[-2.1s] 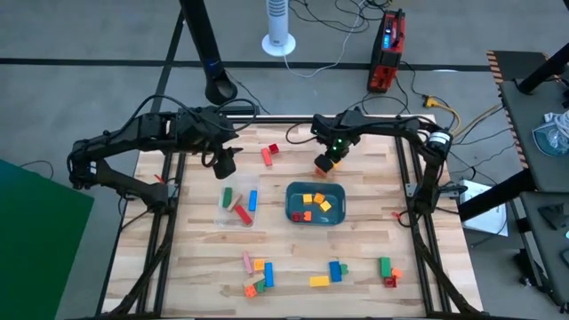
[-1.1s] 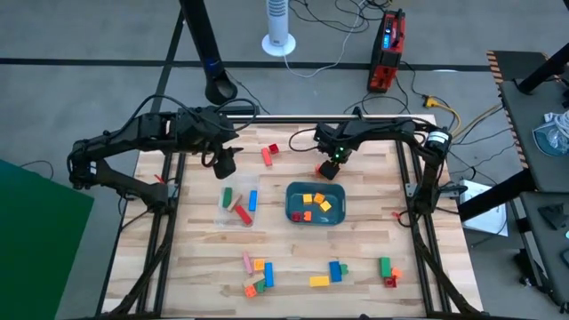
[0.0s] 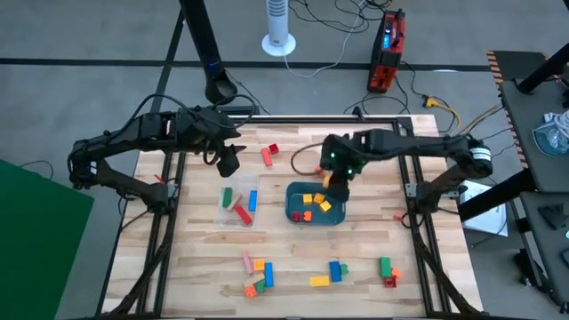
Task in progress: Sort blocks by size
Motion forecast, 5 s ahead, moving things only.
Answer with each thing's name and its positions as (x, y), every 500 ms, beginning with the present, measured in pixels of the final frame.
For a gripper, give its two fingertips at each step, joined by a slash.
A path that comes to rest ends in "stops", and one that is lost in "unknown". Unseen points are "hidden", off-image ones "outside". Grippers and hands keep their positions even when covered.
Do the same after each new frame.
small amber block: (327, 181) (328, 193) (332, 199) (332, 199) (332, 198) hidden hidden hidden hidden (332, 198) (332, 198)
long pink block: (247, 262) (247, 262) (247, 262) (247, 262) hidden hidden hidden hidden hidden hidden (246, 202)
left gripper: (241, 135)/(246, 147) (235, 179)/(235, 190) (226, 233)/(219, 243) (249, 254)/(239, 263) (254, 260)/(241, 267) (253, 260)/(241, 265) (252, 262)/(244, 265) (246, 243)/(239, 246) (243, 210)/(235, 213) (247, 187)/(238, 190) (245, 169)/(240, 176)
right gripper: (327, 177)/(327, 187) (327, 187)/(331, 194) (328, 191)/(337, 196) (326, 192)/(336, 199) (325, 196)/(335, 204) (325, 196)/(335, 204) (324, 196)/(335, 204) (323, 196)/(335, 203) (323, 196)/(334, 203) (323, 195)/(335, 202) (329, 206)/(339, 215)

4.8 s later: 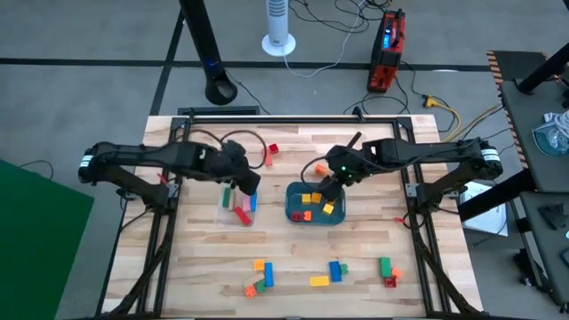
small green block: (344, 268) (344, 268) hidden hidden hidden hidden hidden hidden hidden hidden (319, 214)
left gripper: (249, 182)/(237, 187) (238, 149)/(244, 161) stops
right gripper: (324, 195)/(335, 202) (337, 224)/(344, 235) (335, 262)/(344, 272) (340, 263)/(348, 273) (338, 264)/(346, 273) (340, 265)/(347, 273) (341, 265)/(347, 272) (341, 262)/(347, 269) (341, 248)/(347, 255) (316, 199)/(320, 207) (326, 219)/(333, 228)

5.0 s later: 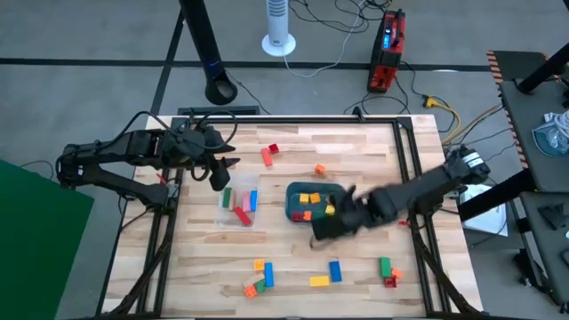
long blue block: (335, 271) hidden hidden (335, 271) (336, 271) (336, 271) hidden hidden (252, 189) stops
left gripper: (236, 148)/(241, 160) (236, 148)/(240, 160) (236, 148)/(240, 160) (236, 148)/(240, 160) (236, 148)/(240, 160) (236, 148)/(240, 160) (235, 145)/(239, 157) (228, 137)/(232, 150) (223, 149)/(225, 161) (230, 189)/(227, 200) (237, 229)/(229, 239)
right gripper: (326, 219)/(333, 228) (334, 263)/(345, 272) (329, 268)/(342, 273) (328, 268)/(342, 271) (330, 269)/(341, 271) (332, 268)/(342, 269) (312, 245)/(322, 247) (268, 203)/(277, 206) (260, 188)/(269, 192) (291, 191)/(297, 198) (322, 193)/(326, 203)

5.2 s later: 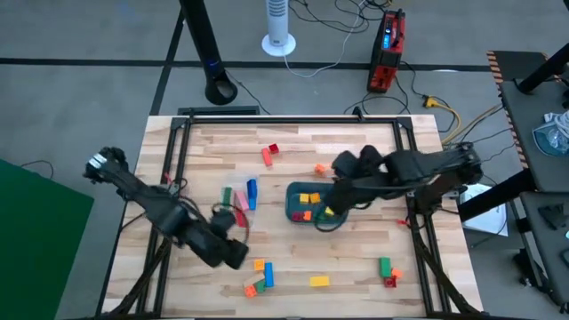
small amber block: (259, 264) hidden hidden hidden hidden hidden hidden hidden hidden hidden (296, 198)
left gripper: (240, 244)/(229, 255) (258, 254)/(247, 263) (264, 259)/(253, 267) (264, 261)/(254, 268) (263, 261)/(255, 268) (263, 261)/(255, 268) (268, 257)/(260, 263) (290, 216)/(283, 223) (301, 192)/(293, 201) (286, 177)/(281, 188) (259, 148)/(260, 160)
right gripper: (334, 194)/(338, 205) (340, 191)/(344, 203) (342, 189)/(345, 202) (341, 189)/(345, 202) (341, 189)/(345, 202) (341, 190)/(345, 202) (340, 190)/(344, 203) (342, 193)/(346, 205) (344, 196)/(348, 209) (337, 187)/(341, 199) (323, 167)/(331, 175)

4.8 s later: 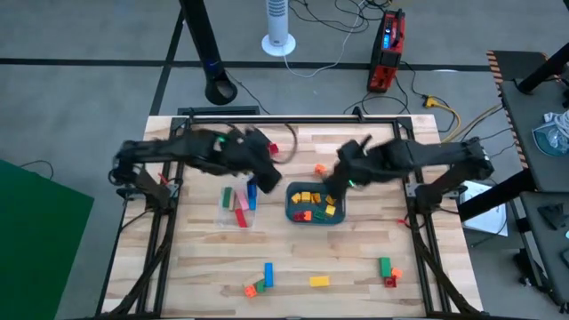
small orange block: (320, 169) (320, 169) (320, 169) (320, 169) (321, 172) (322, 177) hidden (322, 176) (325, 181) (328, 175) (327, 166)
left gripper: (270, 162)/(269, 174) (242, 127)/(248, 140) (203, 90)/(212, 104) (201, 90)/(211, 104) (203, 90)/(212, 104) (205, 91)/(215, 105) (205, 91)/(215, 105) (205, 92)/(215, 106) (204, 92)/(214, 107) (204, 92)/(214, 107) (212, 97)/(221, 111)
right gripper: (330, 177)/(334, 188) (313, 153)/(326, 155) (313, 163)/(327, 162) (314, 167)/(327, 166) (315, 171)/(327, 170) (317, 174)/(327, 173) (320, 163)/(328, 162) (317, 175)/(327, 174) stops

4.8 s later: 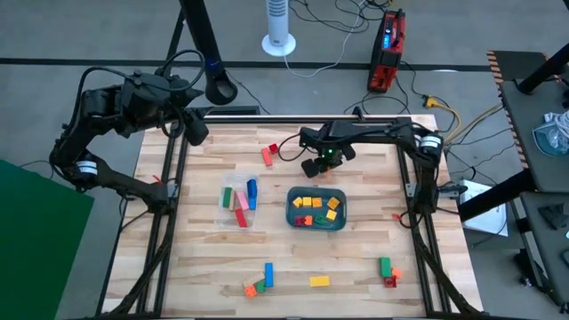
small orange block: (327, 166) hidden (324, 209) stops
left gripper: (204, 92)/(214, 107) (222, 104)/(230, 117) (236, 120)/(241, 132) (271, 140)/(260, 146) (270, 145)/(257, 149) (272, 149)/(259, 152) (273, 153)/(260, 154) (270, 154)/(260, 154) (268, 155)/(259, 155) (267, 153)/(258, 152) (267, 149)/(258, 148)
right gripper: (323, 167)/(332, 164) (319, 193)/(327, 194) (326, 195)/(333, 204) (340, 171)/(344, 182) (340, 176)/(345, 187) (341, 169)/(345, 181) (342, 161)/(346, 173) stops

